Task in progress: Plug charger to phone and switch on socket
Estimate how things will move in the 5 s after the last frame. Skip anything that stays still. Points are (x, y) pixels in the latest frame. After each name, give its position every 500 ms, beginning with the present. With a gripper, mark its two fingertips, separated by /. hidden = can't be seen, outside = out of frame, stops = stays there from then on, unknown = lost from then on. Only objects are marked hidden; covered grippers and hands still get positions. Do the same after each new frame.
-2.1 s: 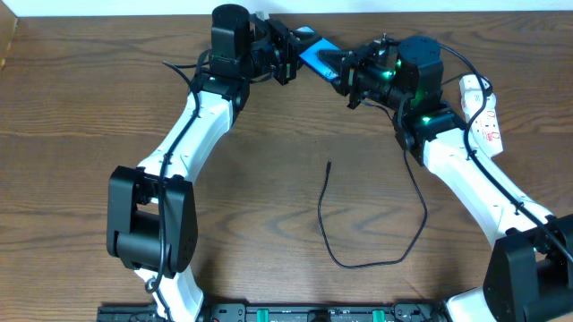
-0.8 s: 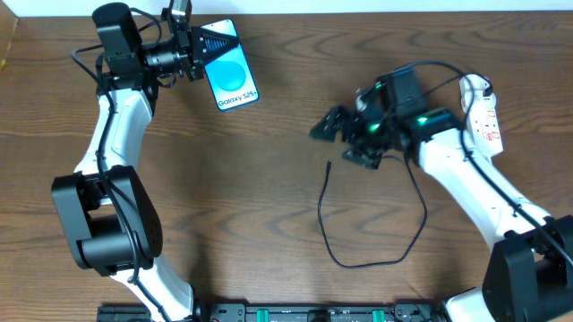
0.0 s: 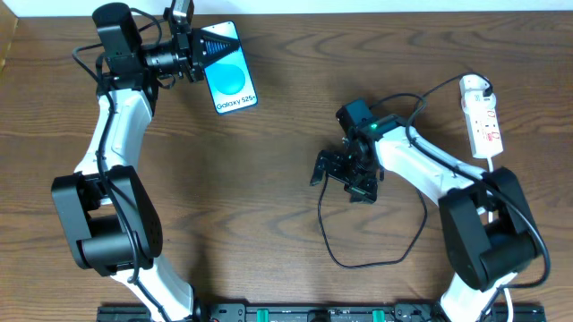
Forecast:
blue-screen Galaxy smartphone: (229, 68) (229, 68) (229, 68) (229, 68) (229, 68) (229, 68) (229, 68) (229, 68) (228, 60) (226, 50) (225, 40)
black charging cable: (391, 182) (391, 182) (391, 182) (391, 182) (391, 182) (392, 182) (390, 181) (388, 178) (381, 169) (373, 161) (364, 155)
robot's left gripper: (237, 45)/(237, 44) (237, 45)/(237, 44) (237, 45)/(237, 44) (237, 45)/(237, 44) (237, 45)/(237, 44) (237, 45)/(237, 44) (237, 45)/(237, 44) (237, 45)/(237, 44) (236, 41)/(236, 40) (230, 22)/(230, 21) (229, 15)/(229, 14)
robot's right gripper: (312, 183)/(349, 199) (320, 164)/(358, 177) (318, 166)/(355, 177) (318, 168)/(348, 176) (322, 169)/(344, 174) (329, 170)/(343, 174) (332, 171)/(338, 172) (327, 167)/(327, 167) (298, 123)/(298, 123) (282, 129)/(282, 129) (268, 114)/(268, 114)

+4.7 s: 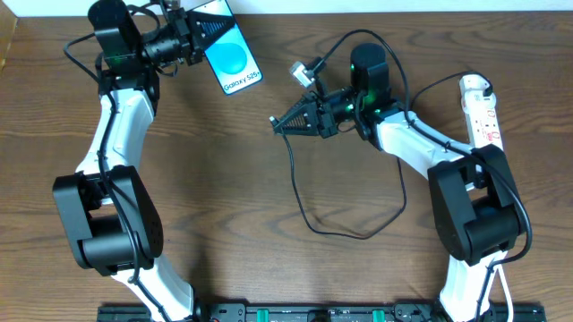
blue-screen Galaxy smartphone: (226, 46) (224, 36) (232, 38) (237, 40) (239, 44) (240, 47) (240, 48) (240, 48) (240, 48) (237, 47) (233, 46)
black charging cable: (370, 160) (361, 151) (359, 149) stops
robot's left gripper: (232, 21)/(232, 21) (226, 5)/(226, 4) (232, 6)/(232, 6) (242, 9)/(242, 8) (249, 12)/(249, 12) (249, 17)/(249, 16) (249, 17)/(249, 17) (249, 17)/(249, 17) (249, 17)/(249, 17) (244, 15)/(244, 15) (240, 15)/(240, 14)
robot's right gripper: (275, 128)/(275, 128) (267, 109)/(267, 109) (267, 105)/(267, 105) (261, 108)/(261, 108) (260, 102)/(260, 102) stops

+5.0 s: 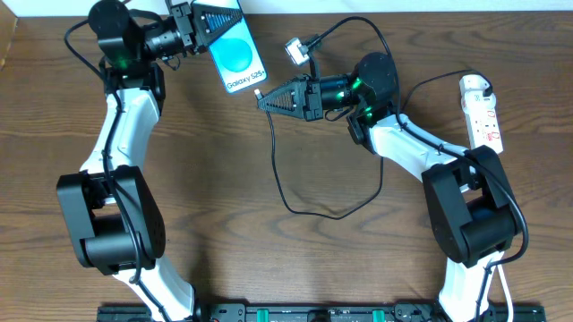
blue-screen Galaxy smartphone: (233, 46) (240, 47) (243, 46) (243, 46) (244, 47) (244, 48) (244, 48) (244, 50) (246, 55) (232, 52) (224, 51)
robot's left gripper: (240, 15)/(240, 14) (249, 16)/(249, 16) (251, 15)/(251, 15) (251, 15)/(251, 15) (253, 17)/(253, 16) (253, 18)/(254, 18) (253, 17)/(253, 17) (257, 23)/(257, 23) (260, 30)/(260, 30) (246, 29)/(246, 29) (235, 27)/(235, 27)
robot's right gripper: (260, 103)/(260, 103) (260, 102)/(260, 102) (260, 102)/(260, 102) (262, 99)/(262, 99) (262, 99)/(262, 99) (261, 99)/(261, 99) (260, 93)/(260, 93) (260, 92)/(260, 91) (265, 107)/(260, 90) (274, 128)/(262, 109) (297, 101)/(291, 94)

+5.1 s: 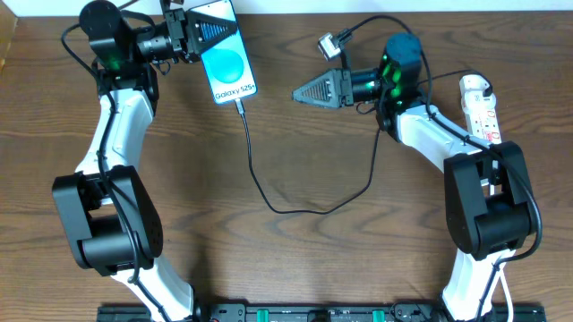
blue-screen Galaxy smartphone: (224, 51) (224, 53) (245, 58) (272, 65) (276, 96) (293, 124) (306, 145) (308, 149) (311, 154) stops
black charging cable: (347, 146) (347, 146) (352, 148) (362, 153) (367, 168) (375, 182) (382, 190) (386, 191) stops
robot's left gripper: (235, 27)/(235, 27) (235, 29)/(235, 28) (251, 32)/(251, 32) (285, 37)/(285, 36) (279, 83)/(279, 82) (307, 107)/(308, 107) (315, 130)/(316, 130) (311, 132)/(312, 132) (318, 142)/(319, 141) (316, 141)/(328, 138) (307, 142)/(333, 136)
robot's right gripper: (294, 94)/(293, 95) (308, 97)/(321, 109) (345, 94)/(379, 101) (363, 84)/(404, 87) (365, 83)/(406, 84) (369, 79)/(412, 80) stops

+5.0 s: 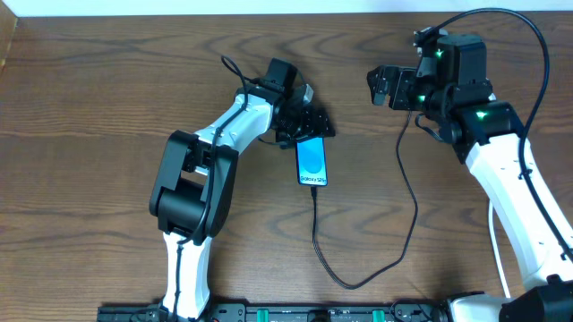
robot's left gripper: (307, 142)/(333, 136) (288, 142)/(314, 133) (235, 148)/(266, 143) (196, 107)/(237, 104) stops
robot's right gripper: (370, 77)/(413, 78) (368, 74)/(411, 75) (369, 73)/(412, 75) (371, 76)/(414, 78) (399, 66)/(444, 71) (536, 34)/outside (496, 83)/(535, 88) (466, 105)/(495, 114) (462, 102)/(491, 110) (458, 103)/(489, 111) (456, 102)/(489, 111)

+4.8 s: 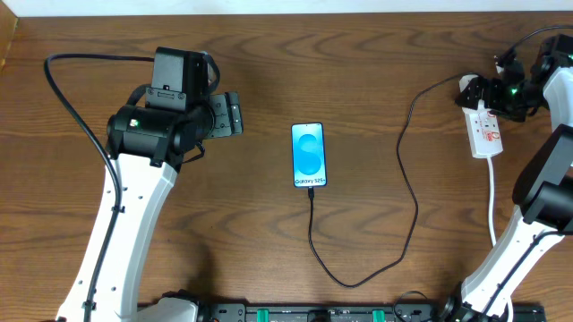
robot's left gripper: (194, 106)/(236, 103) (194, 106)/(236, 103) (194, 106)/(236, 103) (194, 106)/(236, 103) (194, 106)/(236, 103) (194, 115)/(235, 113) (166, 131)/(212, 132) (149, 154)/(194, 153) (147, 172)/(190, 169) (157, 182)/(198, 179) (157, 182)/(198, 179)
robot's right gripper: (456, 103)/(489, 111) (461, 100)/(494, 112) (520, 67)/(568, 80) stops

